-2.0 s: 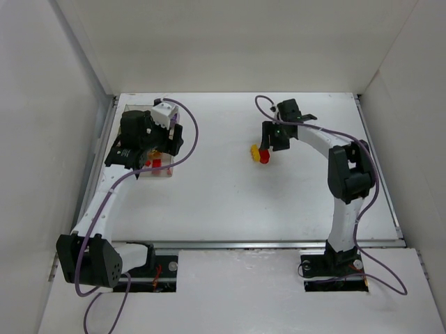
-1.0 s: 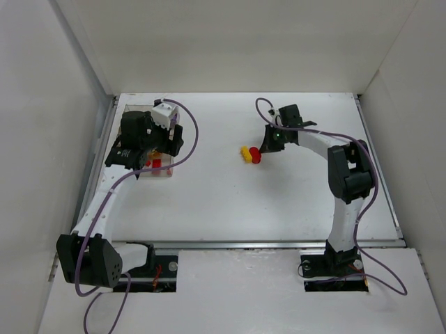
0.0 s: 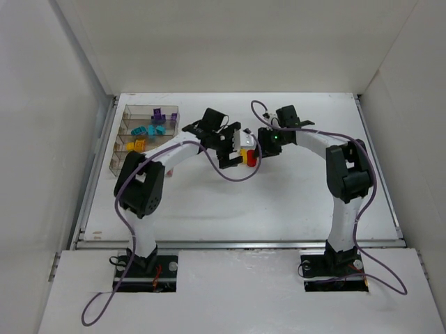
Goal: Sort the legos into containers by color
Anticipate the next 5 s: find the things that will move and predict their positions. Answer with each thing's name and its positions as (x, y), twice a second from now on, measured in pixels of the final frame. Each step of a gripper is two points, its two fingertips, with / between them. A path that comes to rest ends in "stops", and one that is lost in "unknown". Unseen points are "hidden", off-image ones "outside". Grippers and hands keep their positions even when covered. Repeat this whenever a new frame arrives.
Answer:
yellow lego brick: (243, 156) (244, 157) (244, 156) (245, 156) (242, 148) (238, 137) (236, 139) (237, 141) (226, 139) (182, 131) (156, 143)
rounded red lego brick: (252, 158) (252, 159) (252, 159) (253, 159) (252, 152) (248, 138) (247, 141) (249, 142) (248, 137) (249, 124) (243, 117)
robot's left gripper: (236, 142)/(237, 165) (244, 148)/(241, 169) (245, 147)/(247, 167) (245, 151)/(247, 164) (243, 143)/(245, 157) (241, 122)/(243, 141) (237, 130)/(240, 148) (239, 131)/(242, 149) (227, 128)/(232, 145) (181, 129)/(193, 139) (151, 142)/(165, 143)
robot's right gripper: (253, 157)/(259, 157) (263, 152)/(271, 153) (266, 149)/(275, 150) (266, 150)/(275, 151) (262, 142)/(276, 142) (257, 136)/(266, 134) (255, 136)/(264, 131) (243, 142)/(252, 140) (244, 138)/(248, 138) (246, 124)/(250, 125) (240, 117)/(244, 118)

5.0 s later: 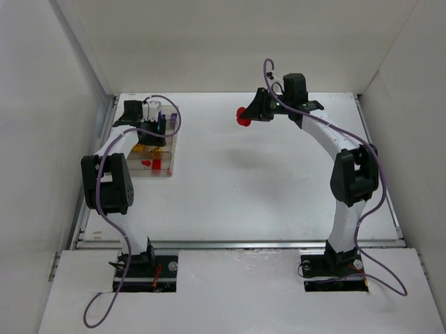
rounded red lego brick: (243, 117) (243, 117) (245, 118) (229, 135) (227, 139) (227, 139) (226, 140) (225, 141) (212, 147) (162, 155) hidden
robot's left gripper: (150, 142)/(164, 143) (144, 138)/(166, 140) (168, 112)/(187, 135) (225, 121)/(233, 154) (221, 119)/(233, 149) (223, 123)/(234, 152) (224, 125)/(234, 153) (225, 131)/(232, 151) (210, 138)/(220, 156) (153, 156)/(169, 161) (140, 158)/(155, 161)
robot's right gripper: (240, 116)/(244, 118) (239, 117)/(244, 118) (242, 118)/(245, 117) (223, 137)/(226, 134) (223, 142)/(226, 139) (224, 142)/(227, 139) (223, 142)/(226, 139) (222, 143)/(225, 140) (225, 136)/(239, 133) (240, 125)/(257, 124) (242, 126)/(259, 125)

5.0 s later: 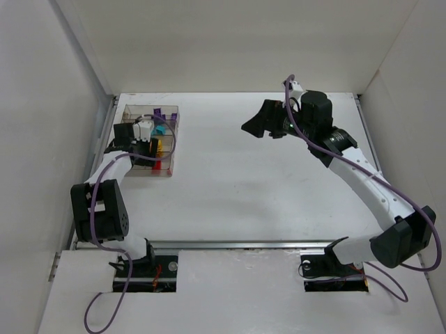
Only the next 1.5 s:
robot's left gripper: (140, 158)/(155, 161) (131, 153)/(156, 156) (25, 113)/(61, 102) (15, 136)/(49, 115)
robot's right gripper: (242, 126)/(259, 125) (243, 126)/(259, 125) (319, 100)/(345, 109) (374, 112)/(404, 129)

